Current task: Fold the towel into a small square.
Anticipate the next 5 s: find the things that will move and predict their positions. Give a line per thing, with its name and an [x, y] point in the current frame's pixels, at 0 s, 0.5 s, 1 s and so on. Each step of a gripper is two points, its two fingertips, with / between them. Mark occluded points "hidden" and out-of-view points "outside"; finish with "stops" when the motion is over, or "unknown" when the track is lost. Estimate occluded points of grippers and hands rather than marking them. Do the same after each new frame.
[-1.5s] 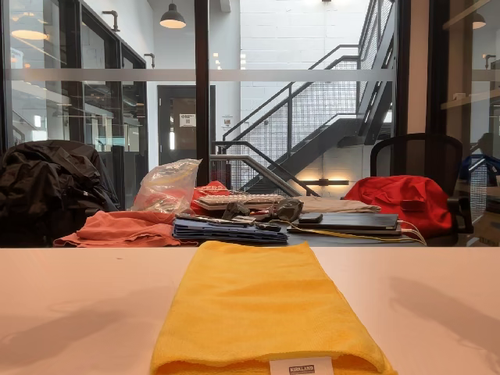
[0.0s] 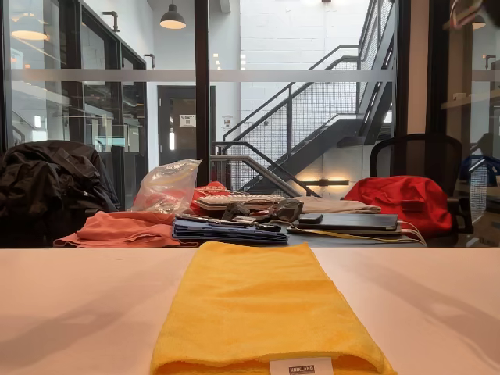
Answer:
yellow towel: [266, 311] [266, 311] [266, 311] [266, 311] [266, 311] [266, 311] [266, 311] [266, 311] [266, 308] [261, 298] [250, 278]
left gripper: outside [81, 105]/[110, 70] [86, 168]/[125, 145] [92, 247]/[144, 239] [98, 325]/[163, 333] [118, 346]/[170, 356] [138, 356]/[180, 364] [156, 363]/[189, 368] [164, 343]/[182, 346] [156, 292]/[172, 294] [169, 220]/[183, 213]
right gripper: outside [409, 96]/[420, 117] [420, 133]/[437, 150] [432, 179]/[459, 191] [445, 224]/[480, 232] [449, 232]/[485, 241] [452, 232]/[487, 241] [454, 224]/[493, 236] [438, 229]/[479, 240] [395, 257]/[433, 258] [379, 242]/[415, 247]

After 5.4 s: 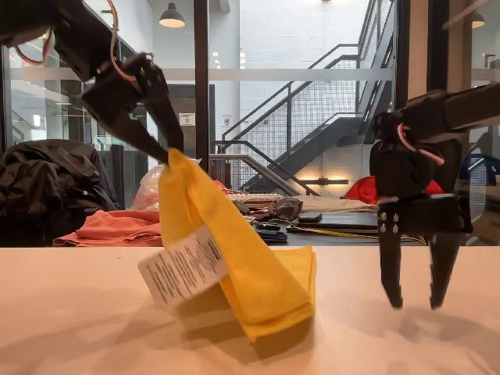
yellow towel: [233, 255] [227, 223] [224, 194] [200, 173] [172, 183] [145, 230] [121, 282] [127, 284] [133, 286] [137, 287] [138, 287]
left gripper: [168, 162]/[179, 155] [179, 125]/[186, 115] [177, 85]/[182, 74] [166, 46]/[168, 34] [140, 50]/[143, 38] [108, 113]/[115, 102] [85, 187]/[98, 180] [104, 203]/[114, 196] [123, 220]/[131, 212] [126, 212]/[136, 199] [106, 169]/[125, 140]
right gripper: [397, 307]/[435, 307] [370, 311]/[401, 304] [328, 242]/[350, 238] [303, 216]/[322, 214] [310, 199]/[332, 203] [322, 188]/[344, 197] [328, 188]/[349, 200] [338, 193]/[361, 205] [347, 199]/[373, 209] [346, 202]/[373, 211] [327, 201]/[353, 210]

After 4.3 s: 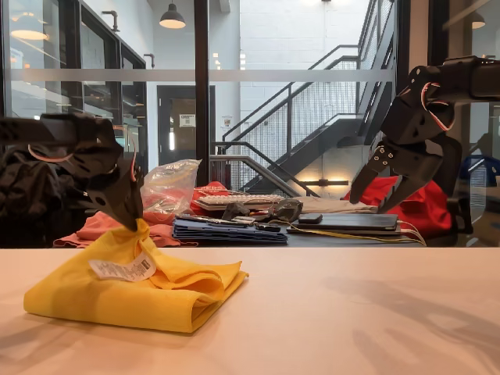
left gripper: [134, 230]/[141, 222] [114, 186]/[129, 164] [94, 143]/[118, 105] [57, 102]/[87, 58] [5, 71]/[39, 34] [1, 69]/[36, 30] [0, 69]/[37, 30] [0, 69]/[37, 30] [0, 69]/[35, 30] [0, 69]/[38, 30] [0, 69]/[40, 30]
right gripper: [353, 202]/[380, 212] [335, 201]/[361, 211] [316, 201]/[341, 209] [279, 208]/[302, 215] [219, 227]/[240, 229] [184, 235]/[200, 234] [174, 262]/[188, 258] [179, 279]/[188, 272] [186, 272]/[191, 270] [217, 261]/[221, 260] [240, 260]/[244, 258]

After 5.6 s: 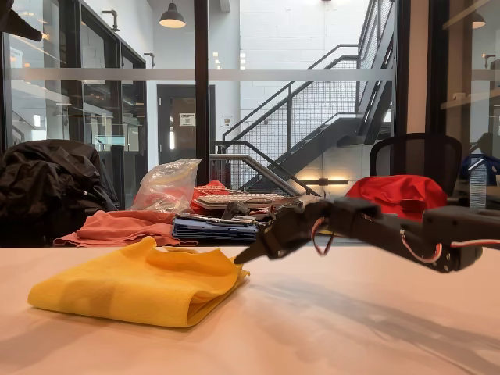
yellow towel: [141, 285] [141, 285] [141, 285] [141, 285] [141, 285] [142, 285] [142, 284] [146, 283] [153, 282] [160, 282] [170, 280]
right gripper: [234, 262]/[240, 259] [230, 257]/[239, 250] [221, 254]/[232, 247] [210, 252]/[223, 245] [202, 252]/[217, 245] [214, 253]/[225, 247] [225, 253]/[232, 249] [236, 257]/[240, 254] [245, 268]/[250, 265] [251, 268]/[256, 266] [262, 241]/[266, 241]

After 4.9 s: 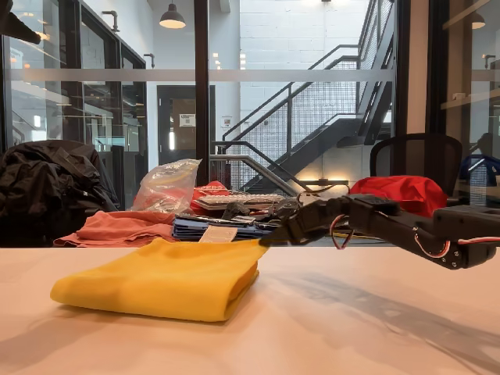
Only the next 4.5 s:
yellow towel: [166, 280] [187, 277] stops
left gripper: [0, 77]/[40, 41] [0, 89]/[47, 51] [0, 89]/[47, 52] [2, 95]/[51, 56] [13, 103]/[58, 62] [70, 118]/[101, 70] [95, 98]/[128, 42] outside outside outside
right gripper: [259, 242]/[264, 242] [271, 236]/[275, 236] [272, 258]/[277, 253] [270, 234]/[291, 237] [276, 204]/[306, 216] [311, 156]/[340, 179] [344, 58]/[373, 89] outside outside outside

